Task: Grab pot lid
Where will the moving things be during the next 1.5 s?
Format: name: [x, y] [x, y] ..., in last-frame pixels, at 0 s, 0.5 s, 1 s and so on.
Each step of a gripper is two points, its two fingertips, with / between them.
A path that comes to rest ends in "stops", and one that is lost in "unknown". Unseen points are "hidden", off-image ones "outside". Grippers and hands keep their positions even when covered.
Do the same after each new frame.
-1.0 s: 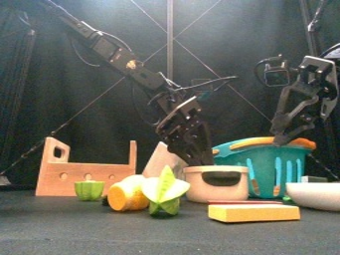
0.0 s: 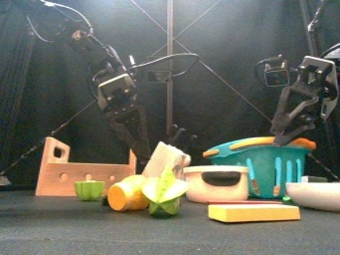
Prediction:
left gripper: [142, 162]/[148, 160] [140, 179]/[145, 176] [139, 185]/[144, 181] [140, 187]/[143, 184]

